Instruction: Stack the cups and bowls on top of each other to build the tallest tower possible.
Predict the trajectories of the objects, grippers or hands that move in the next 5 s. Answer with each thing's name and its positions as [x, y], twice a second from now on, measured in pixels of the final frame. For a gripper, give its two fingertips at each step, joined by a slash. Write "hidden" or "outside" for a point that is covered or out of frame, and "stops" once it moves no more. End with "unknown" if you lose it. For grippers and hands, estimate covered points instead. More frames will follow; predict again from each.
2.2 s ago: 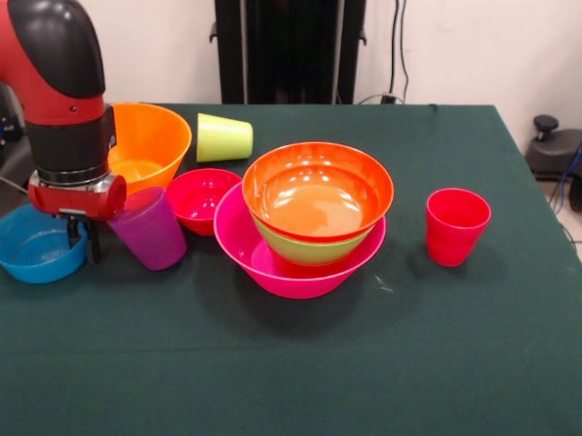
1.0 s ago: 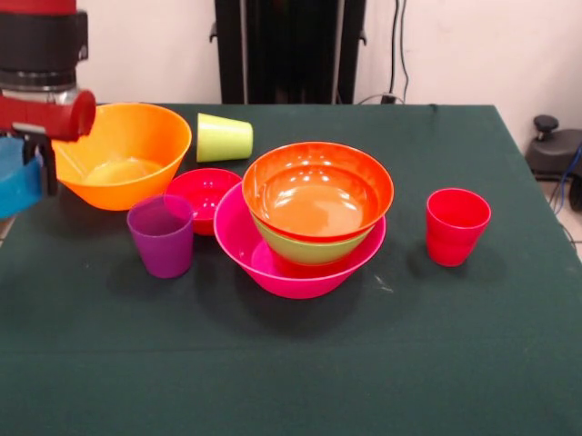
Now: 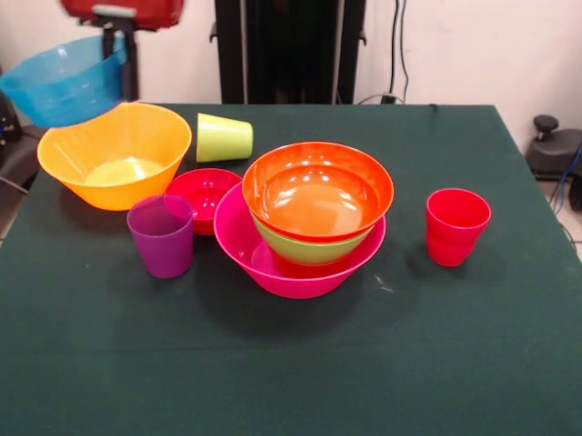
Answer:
blue bowl: [64, 81] [155, 64] [222, 68] [250, 80] [264, 101] [278, 123] [283, 134] [291, 140] [300, 151] [296, 166] [293, 175]
gripper: [139, 97]/[139, 97] [232, 84]/[232, 84] [300, 89]/[300, 89] [305, 102]/[305, 102] [319, 127]/[319, 127] [327, 149]/[327, 149] [329, 155]/[329, 155] [338, 162]/[338, 162] [347, 172]/[347, 172] [339, 188]/[339, 188] [338, 196]/[338, 196]

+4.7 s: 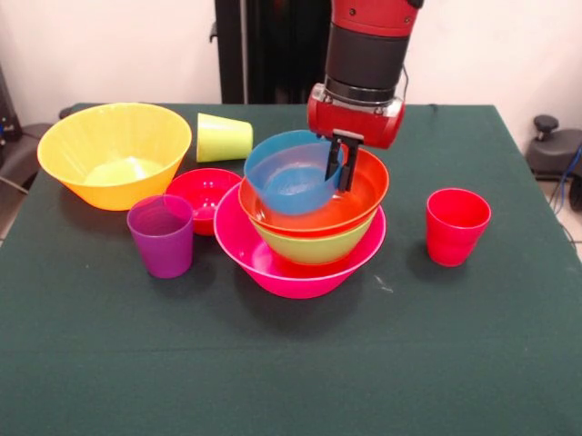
blue bowl: [294, 172] [293, 178] [294, 182] [299, 185] [308, 187] [312, 188] [308, 188] stops
gripper: [339, 189]/[339, 189] [337, 197]/[337, 197] [337, 200]/[337, 200] [345, 206]/[345, 206] [350, 209]/[342, 207] [358, 215]/[327, 206] [351, 215]/[319, 205] [350, 210]/[318, 200] [357, 190]/[320, 180] [354, 165]/[316, 155] [311, 127]/[274, 117]

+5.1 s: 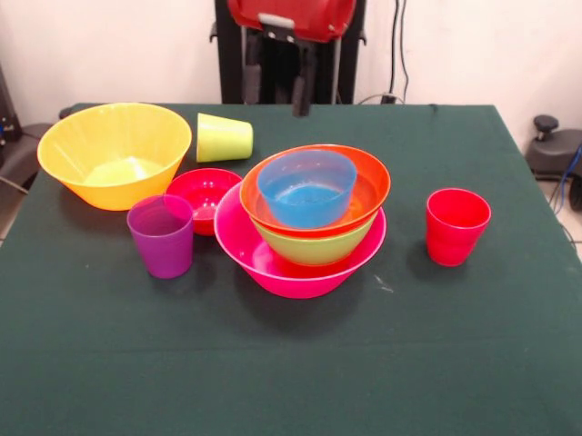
gripper: [297, 117]/[261, 107] [245, 95]/[212, 85] [205, 98]/[175, 86] [194, 104]/[166, 93] [198, 114]/[169, 104] [210, 126]/[180, 118] [215, 133]/[185, 127] [200, 140]/[171, 135] [206, 147]/[177, 143] [227, 156]/[198, 154] [236, 159]/[208, 158]

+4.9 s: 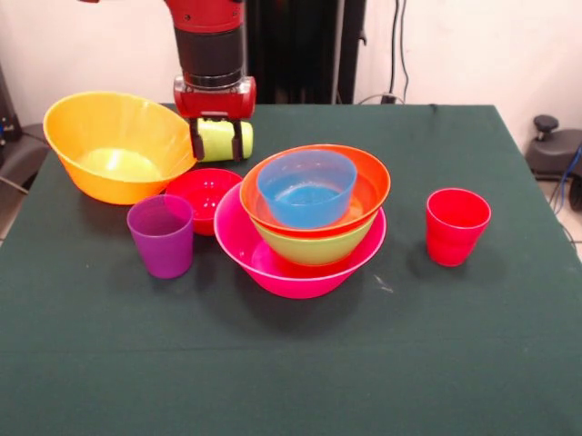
large yellow bowl: [119, 149] [109, 150] [104, 154] [104, 154] [104, 153] [103, 150] [107, 148] [110, 145] [109, 148] [97, 161] [91, 166]
gripper: [236, 159]/[208, 158] [227, 159]/[199, 157] [203, 149]/[174, 146] [196, 145]/[167, 141] [187, 143]/[157, 139] [178, 144]/[149, 141] [189, 150]/[162, 149] [201, 154]/[174, 153] [197, 153]/[171, 152] [187, 151]/[160, 149] [170, 146]/[142, 144]

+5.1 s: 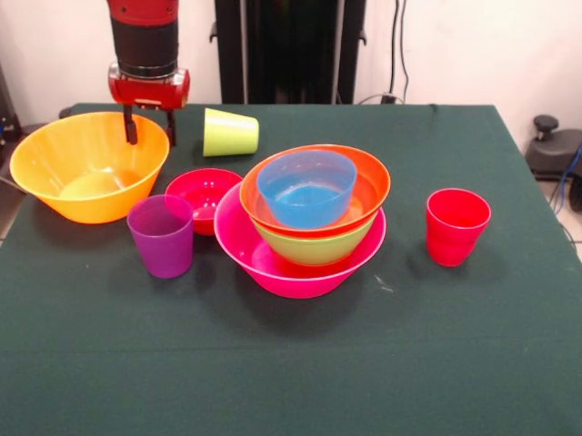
large yellow bowl: [91, 166] [91, 166] [88, 161] [82, 155] [79, 157] [78, 157] [77, 157] [76, 155] [87, 139] [107, 113] [131, 65]
gripper: [171, 147]/[143, 145] [172, 154]/[144, 151] [176, 175]/[150, 174] [162, 178]/[147, 177] [159, 178]/[147, 177] [158, 178]/[146, 177] [158, 177]/[147, 176] [141, 157]/[141, 157] [157, 137]/[157, 137] [179, 114]/[179, 114] [209, 66]/[209, 66]

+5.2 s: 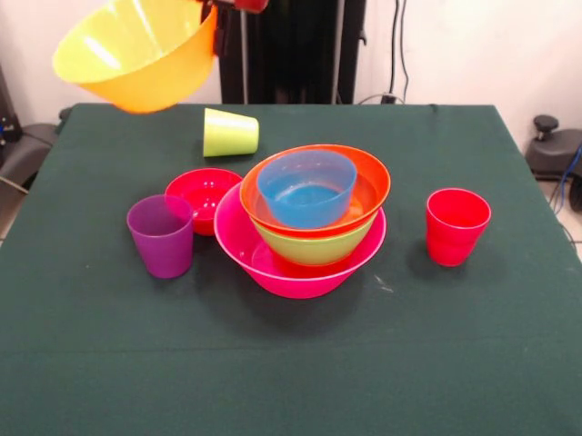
large yellow bowl: [138, 51] [175, 33] [220, 22] [239, 23] [228, 28] [221, 40] [231, 57] [240, 70] [243, 73] [245, 71] [242, 76]
gripper: [215, 55]/[215, 55] [251, 20]/[251, 20] [308, 16]/[308, 16] [336, 19]/[336, 19] [318, 25]/[318, 25] [309, 42]/[309, 42] [320, 65]/[320, 65] [327, 78]/[327, 78] [331, 78]/[331, 78] [335, 76]/[335, 76] [333, 82]/[333, 82]

